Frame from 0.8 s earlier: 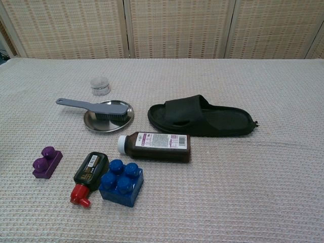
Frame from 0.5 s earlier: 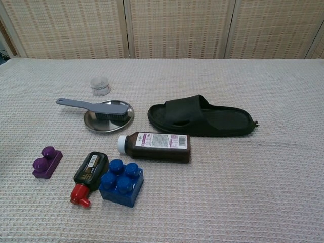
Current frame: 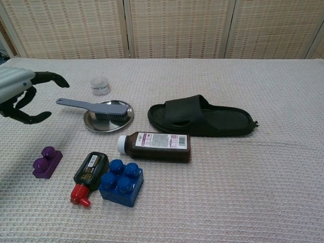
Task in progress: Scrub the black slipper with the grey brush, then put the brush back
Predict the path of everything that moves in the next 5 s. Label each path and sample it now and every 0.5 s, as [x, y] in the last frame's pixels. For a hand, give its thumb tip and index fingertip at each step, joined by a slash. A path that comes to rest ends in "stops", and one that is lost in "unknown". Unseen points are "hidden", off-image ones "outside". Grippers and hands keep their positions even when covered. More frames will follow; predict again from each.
grey brush: [96, 109] [96, 109] [96, 109] [96, 109] [95, 111] [103, 105] [119, 103] [143, 105] [147, 105] [147, 104] [162, 104]
left robot hand: [51, 113]/[68, 86] [86, 114]/[101, 93] [92, 117]/[106, 99] [98, 119]/[111, 103] [97, 120]/[108, 104] [104, 114]/[116, 98] [121, 112]/[133, 95] [144, 114]/[156, 97] [148, 115]/[160, 98] [147, 113]/[160, 96] [157, 112]/[174, 95]
right robot hand: outside outside outside outside outside outside [268, 139]/[232, 115] [256, 145]/[223, 124] [255, 146]/[222, 125] stops

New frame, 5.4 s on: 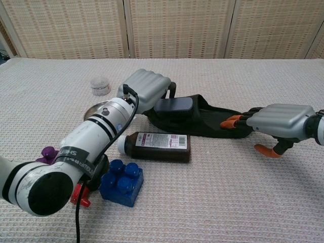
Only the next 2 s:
grey brush: [159, 107] [133, 103] [99, 106] [93, 111] [95, 110]
left robot hand: [156, 115]/[171, 99] [136, 113]/[146, 95] [103, 115]/[113, 98] [92, 122]/[109, 97] [67, 119]/[85, 81]
right robot hand: [254, 146]/[220, 125] [259, 136]/[225, 113] [272, 106]/[235, 76] [279, 99]/[241, 65] outside

